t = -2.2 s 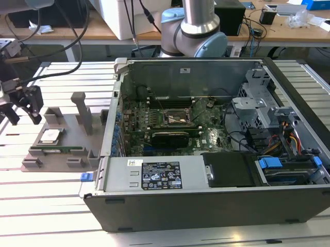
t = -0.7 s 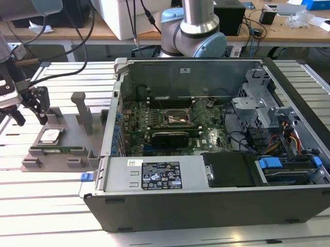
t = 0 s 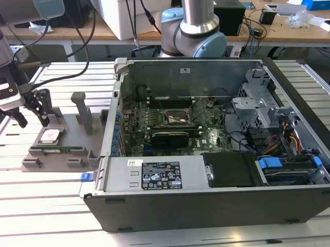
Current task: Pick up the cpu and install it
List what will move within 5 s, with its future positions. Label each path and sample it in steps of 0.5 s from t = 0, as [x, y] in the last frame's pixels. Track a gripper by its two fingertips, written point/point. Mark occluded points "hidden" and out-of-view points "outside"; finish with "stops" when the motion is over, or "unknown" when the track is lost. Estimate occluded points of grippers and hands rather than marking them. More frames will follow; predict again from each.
gripper: [44, 124]/[24, 125] [45, 125]/[25, 126] [47, 129]/[27, 130] [51, 132]/[32, 132] [54, 133]/[35, 134] [55, 135]/[37, 136] [56, 135]/[38, 136] stops

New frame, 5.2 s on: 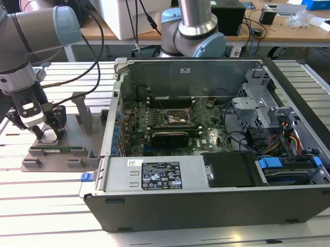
silver square CPU: [50, 135] [50, 135] [49, 134] [49, 133] [48, 132] [46, 129] [44, 127] [42, 123] [41, 121] [39, 119] [38, 117]
gripper: [58, 137]/[40, 137] [59, 137]/[40, 137] [58, 137]/[41, 138] [57, 136]/[41, 137] [55, 133]/[39, 133] [54, 129]/[37, 130] [52, 126]/[35, 127] [51, 124]/[34, 125] [50, 121]/[32, 122] [49, 119]/[31, 120] [47, 116]/[29, 117]

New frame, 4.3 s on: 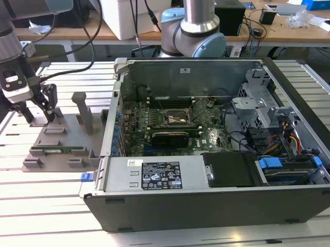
silver square CPU: [40, 120] [38, 117] [37, 115] [36, 113] [34, 110] [32, 107] [30, 104] [28, 101] [26, 98] [24, 95] [23, 92]
gripper: [49, 120]/[31, 121] [48, 117]/[30, 118] [46, 114]/[28, 115] [45, 112]/[26, 113] [43, 109]/[24, 109] [42, 105]/[22, 106] [40, 103]/[21, 104] [39, 100]/[19, 101] [38, 97]/[18, 98] [36, 95]/[16, 96] [35, 92]/[14, 93]

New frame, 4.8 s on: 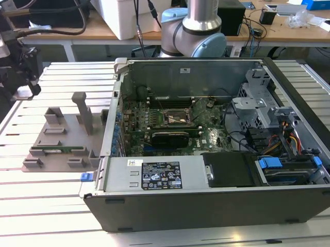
silver square CPU: [23, 93] [22, 91] [20, 88] [17, 83] [13, 76] [9, 69] [7, 66] [8, 66] [11, 66] [17, 66] [27, 66]
gripper: [35, 93]/[15, 94] [34, 91]/[14, 92] [33, 88]/[12, 89] [31, 85]/[10, 85] [26, 76]/[4, 76] [22, 67]/outside [22, 67]/outside [22, 67]/outside [24, 67]/[1, 68] [29, 67]/[7, 68] [41, 67]/[19, 67]

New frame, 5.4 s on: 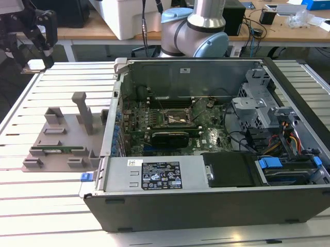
silver square CPU: [35, 66] [42, 66] [48, 66] [54, 65] [61, 65] [68, 65] [76, 65] [83, 64] [90, 64] [98, 65] [106, 65]
gripper: [49, 67]/[27, 67] [56, 67]/[33, 67] [61, 67]/[39, 67] [67, 67]/[45, 67] [74, 67]/[52, 67] [81, 66]/[59, 67] [89, 66]/[67, 66] [97, 66]/[75, 66] [102, 66]/[80, 66] [109, 65]/[88, 66] [119, 65]/[97, 66]

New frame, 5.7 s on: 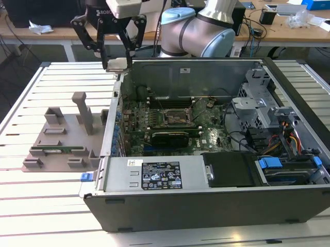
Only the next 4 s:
silver square CPU: [117, 65] [123, 66] [129, 68] [134, 69] [139, 70] [144, 71] [149, 72] [154, 73] [157, 74]
gripper: [129, 67]/[109, 67] [135, 69]/[114, 69] [140, 70]/[120, 70] [144, 71]/[124, 71] [148, 72]/[129, 72] [153, 73]/[133, 73] [159, 74]/[139, 74] [163, 75]/[144, 75] [168, 76]/[149, 76]

